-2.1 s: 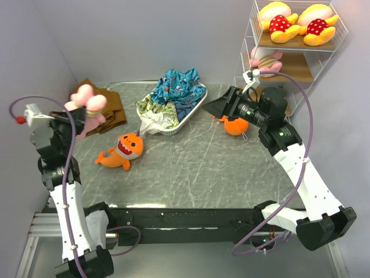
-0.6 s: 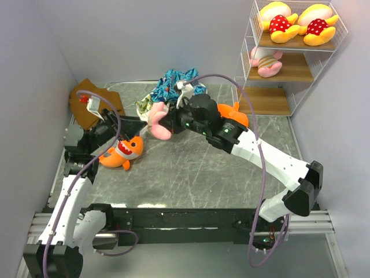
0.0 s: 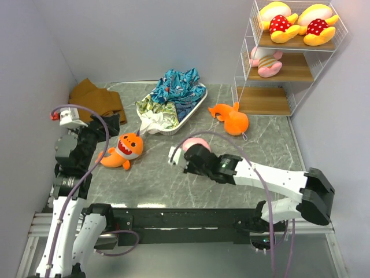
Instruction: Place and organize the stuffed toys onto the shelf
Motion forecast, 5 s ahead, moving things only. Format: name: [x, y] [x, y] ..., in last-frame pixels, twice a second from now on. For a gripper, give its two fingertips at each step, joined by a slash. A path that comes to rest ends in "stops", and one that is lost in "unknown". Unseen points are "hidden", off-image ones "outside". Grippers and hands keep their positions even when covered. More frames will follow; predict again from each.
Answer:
pink striped plush: [197, 153] [199, 166] [198, 168] [198, 168] [198, 168] [198, 168] [199, 168] [205, 166] [213, 163] [255, 125] [285, 93]
robot's left gripper: [100, 118]/[118, 114] [94, 121]/[112, 115] stops
robot's right gripper: [194, 162]/[194, 162] [200, 179]/[199, 172] [187, 178]/[190, 165] [179, 171]/[192, 171] [199, 185]/[207, 194] [199, 179]/[204, 188] [197, 180]/[202, 188] [199, 181]/[202, 185] [211, 174]/[211, 174] [242, 140]/[242, 140] [284, 107]/[284, 107]

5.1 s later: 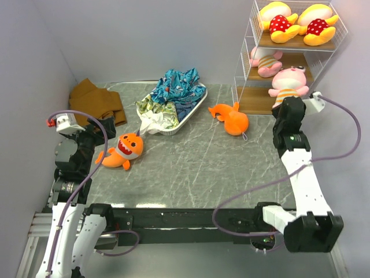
pink striped plush: [288, 89] [303, 77] [308, 75] [303, 74] [297, 73] [291, 74] [290, 77] [297, 72] [299, 69] [296, 62] [293, 57]
robot's right gripper: [283, 105]/[283, 105] [298, 91]/[298, 91] [303, 89]/[303, 89] [299, 89]/[299, 89] [294, 86]/[294, 86] [285, 90]/[285, 90] [287, 92]/[287, 92] [299, 81]/[299, 81] [295, 79]/[295, 79] [292, 71]/[292, 71] [291, 64]/[293, 67]

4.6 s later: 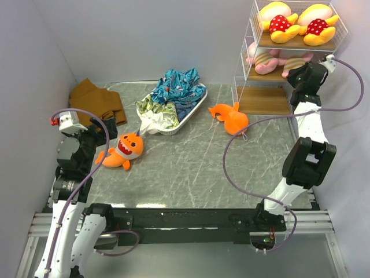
orange shark plush: [123, 151] [123, 151] [123, 151] [123, 151] [123, 151] [125, 151] [126, 151] [124, 148] [120, 149] [120, 151] [154, 155]
robot's left gripper: [95, 124]/[114, 118] [95, 124]/[114, 118] [95, 124]/[114, 118] [94, 124]/[113, 118] [99, 141]/[114, 128] [110, 157]/[122, 141] [123, 159]/[130, 147] [118, 164]/[127, 147] [95, 140]/[110, 125] [93, 137]/[111, 126] [101, 135]/[119, 127]
robot's right gripper: [291, 71]/[291, 71] [291, 64]/[294, 67] [289, 61]/[295, 67] [288, 69]/[294, 76] [246, 83]/[253, 88] [201, 123]/[209, 125] [165, 150]/[176, 152] [136, 150]/[149, 151] [127, 151]/[140, 153] [129, 153]/[130, 153] [159, 161]/[159, 161]

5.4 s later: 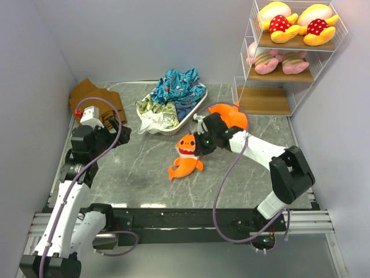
orange shark plush: [187, 157] [191, 154] [198, 153] [198, 152] [197, 152] [199, 152] [221, 125] [260, 114] [272, 108] [273, 105] [273, 101]
robot's right gripper: [195, 155]/[195, 155] [196, 148]/[207, 143] [206, 144]/[217, 149] [206, 154]/[212, 164] [197, 160]/[201, 168] [201, 165]/[201, 165] [221, 137]/[221, 137] [264, 126]/[264, 126] [272, 126]/[272, 126] [275, 114]/[275, 114] [276, 104]/[277, 105]

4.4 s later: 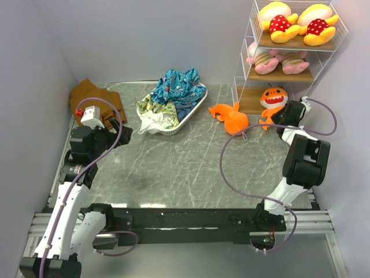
orange shark plush: [273, 106] [273, 101] [272, 97] [274, 99] stops
orange shark plush: [231, 119] [231, 119] [231, 119] [231, 119] [231, 119] [231, 119] [231, 119] [231, 119] [231, 119] [226, 125] [204, 123]
robot's left gripper: [113, 133]/[131, 129] [114, 133]/[131, 129] [114, 133]/[131, 129] [113, 132]/[131, 129] [113, 132]/[131, 129] [113, 132]/[131, 129] [114, 133]/[131, 129] [113, 133]/[131, 129] [113, 132]/[131, 129] [114, 132]/[131, 129] [122, 132]/[138, 131]
robot's right gripper: [275, 115]/[275, 115] [276, 105]/[277, 106] [276, 102]/[280, 108] [275, 107]/[279, 116] [275, 114]/[276, 116] [279, 107]/[280, 109] [279, 107]/[282, 113] [275, 107]/[282, 117] [243, 114]/[252, 122] [238, 125]/[238, 125] [219, 118]/[219, 118]

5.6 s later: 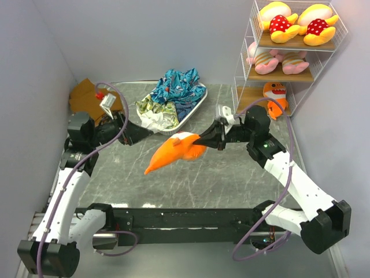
orange shark plush: [177, 150] [173, 149] [169, 146] [151, 140] [135, 146] [136, 153] [142, 154] [175, 151] [208, 147] [222, 146] [228, 144]
robot's left gripper: [146, 129]/[153, 132] [161, 143]/[161, 149] [165, 146]/[165, 146] [147, 138]/[147, 138] [132, 145]/[132, 145] [133, 152]/[133, 152] [133, 156]/[139, 150] [128, 142]/[145, 134] [122, 138]/[141, 135] stops
robot's right gripper: [193, 141]/[193, 141] [188, 139]/[188, 139] [184, 142]/[186, 124] [173, 144]/[180, 143] [145, 158]/[155, 157] [140, 164]/[151, 164] [148, 165]/[148, 165] [191, 171]/[191, 171] [217, 163]/[220, 164] [218, 163]/[226, 167] [225, 156]/[233, 161]

